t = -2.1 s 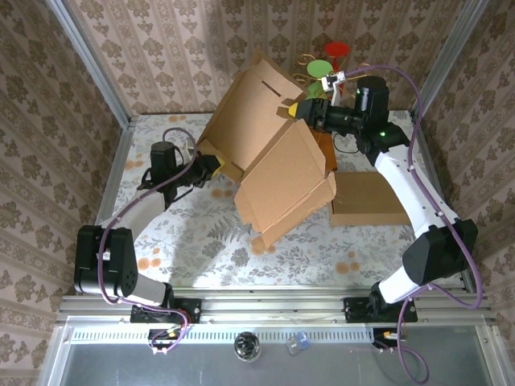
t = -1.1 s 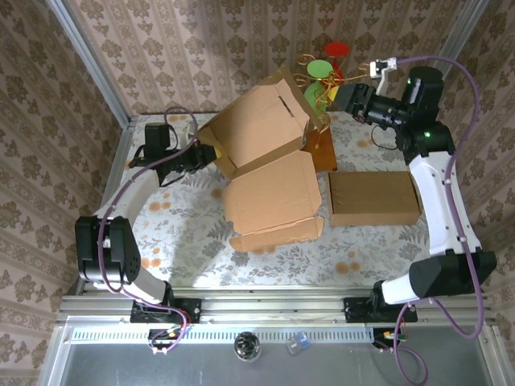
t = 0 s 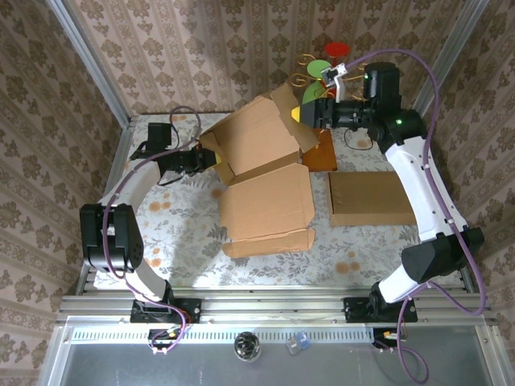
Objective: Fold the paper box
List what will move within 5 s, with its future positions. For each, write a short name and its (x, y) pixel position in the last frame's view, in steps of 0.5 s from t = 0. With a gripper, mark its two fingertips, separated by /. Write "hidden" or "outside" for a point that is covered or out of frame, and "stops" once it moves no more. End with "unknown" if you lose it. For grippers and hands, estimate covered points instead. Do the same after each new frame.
open brown cardboard box: (262, 173) (263, 176) (263, 179) (265, 178) (271, 175) (269, 179) (261, 186) (253, 194) (238, 207) (226, 213) (222, 209)
robot's left gripper: (220, 161)/(221, 161) (219, 162)/(219, 162) (218, 164)/(219, 164) (217, 162)/(217, 161) (218, 163)/(218, 162) (219, 165)/(220, 165) (219, 164)/(220, 164) (204, 170)/(205, 169) (193, 183)/(195, 182) (187, 178)/(198, 176) (177, 169)/(191, 166)
robot's right gripper: (292, 113)/(299, 113) (283, 127)/(294, 123) (283, 128)/(296, 123) (283, 131)/(294, 127) (290, 127)/(301, 123) (306, 122)/(309, 121) (310, 125)/(312, 124) (295, 145)/(297, 145) (277, 177)/(278, 177) (272, 184)/(273, 184) (270, 186)/(271, 186)

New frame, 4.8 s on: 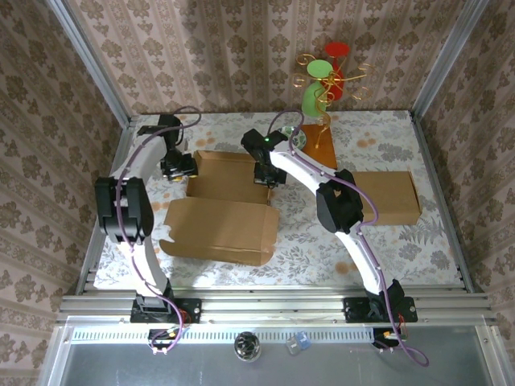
open brown cardboard box: (224, 210) (214, 199) (201, 183) (204, 190) (204, 187) (205, 186) (206, 185) (204, 183) (215, 184) (234, 190) (245, 191)
robot's left gripper: (182, 178)/(193, 176) (187, 165)/(202, 160) (202, 198)/(214, 189) (200, 237)/(211, 222) (198, 242)/(205, 227) (196, 235)/(200, 226) (192, 223)/(193, 222) (181, 219)/(182, 219) (180, 211)/(180, 211) (185, 203)/(186, 203) (195, 197)/(196, 197)
robot's right gripper: (271, 184)/(273, 184) (268, 190)/(269, 191) (258, 201)/(259, 202) (250, 216)/(251, 217) (249, 215)/(249, 216) (248, 215)/(248, 216) (246, 214)/(247, 217) (238, 195)/(246, 213) (249, 167)/(262, 179) (276, 164)/(292, 168) (296, 159)/(312, 160)

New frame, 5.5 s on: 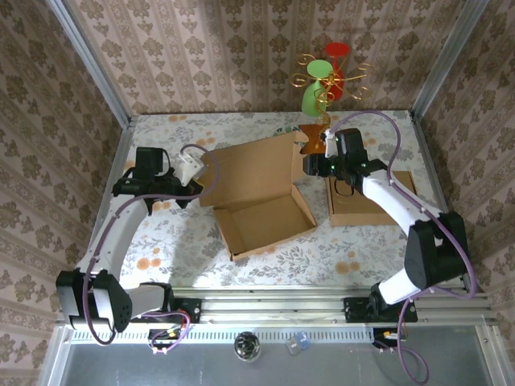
robot's left gripper: (203, 187)/(203, 187) (205, 183)/(205, 183) (205, 181)/(206, 181) (201, 171)/(210, 179) (194, 200)/(202, 199) (208, 222)/(213, 218) (209, 220)/(213, 216) (208, 219)/(212, 215) (213, 221)/(216, 217) stops
robot's right gripper: (305, 163)/(319, 162) (301, 191)/(313, 191) (303, 211)/(312, 210) (305, 213)/(306, 213) stops

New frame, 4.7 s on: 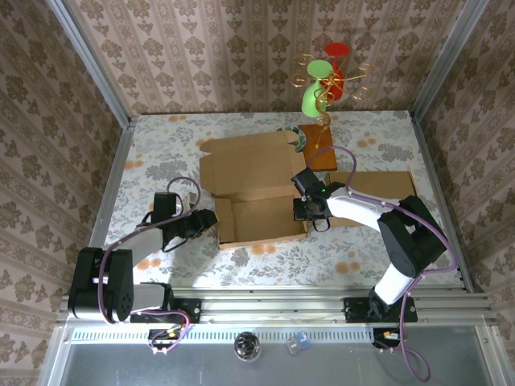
robot's left gripper: (214, 224)/(219, 219) (215, 223)/(220, 219) (215, 226)/(220, 223) (216, 226)/(216, 226) (214, 226)/(214, 226) (215, 226)/(216, 225) (211, 225)/(212, 225) (212, 218)/(212, 218) (211, 224)/(213, 224) (211, 229)/(212, 229) (208, 223)/(209, 223)

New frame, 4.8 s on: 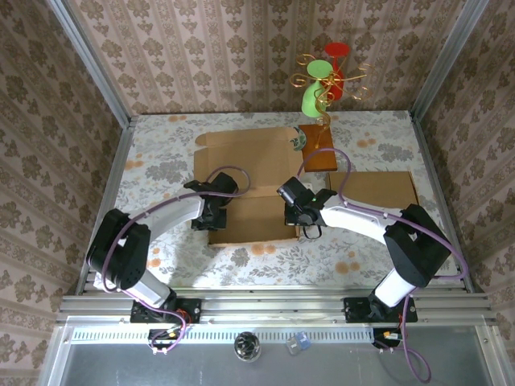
robot's left gripper: (209, 225)/(210, 225) (209, 224)/(211, 224) (204, 215)/(221, 214) (185, 198)/(202, 193) (175, 166)/(189, 161) (184, 157)/(194, 153) (190, 157)/(191, 157) (193, 158)/(193, 158) (189, 153)/(189, 153) (193, 150)/(193, 150) (196, 149)/(196, 149)
robot's right gripper: (296, 215)/(297, 215) (295, 214)/(296, 214) (293, 212)/(294, 212) (292, 213)/(293, 213) (289, 212)/(290, 212) (289, 214)/(290, 214) (288, 214)/(289, 214) (289, 215)/(290, 215) (277, 204)/(293, 205) (307, 159)/(319, 162) (316, 150)/(324, 160)

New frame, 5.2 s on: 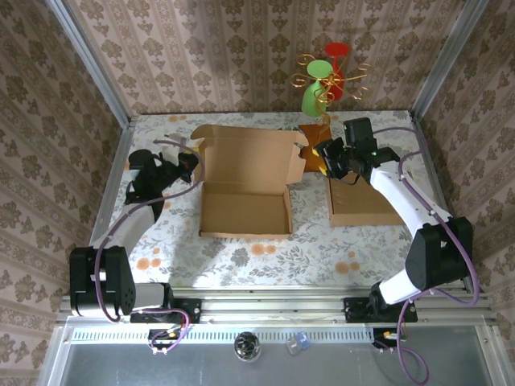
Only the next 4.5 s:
open brown cardboard box: (248, 182) (251, 183) (251, 180) (246, 185) (242, 189) (243, 190) (245, 191) (245, 191) (247, 192) (251, 191)
robot's left gripper: (198, 149)/(198, 150) (200, 153)/(200, 153) (199, 151)/(199, 151) (197, 152)/(197, 152) (198, 150)/(198, 150) (198, 154)/(198, 154) (199, 156)/(199, 156) (199, 156)/(199, 157) (199, 157)/(199, 157) (195, 160)/(206, 164)
robot's right gripper: (315, 152)/(321, 165) (312, 150)/(311, 166) (304, 154)/(302, 167) (302, 163)/(305, 176) (297, 174)/(300, 181) (296, 174)/(302, 184) (319, 143)/(332, 152) (270, 134)/(275, 152) (269, 140)/(269, 151) (271, 147)/(271, 148)

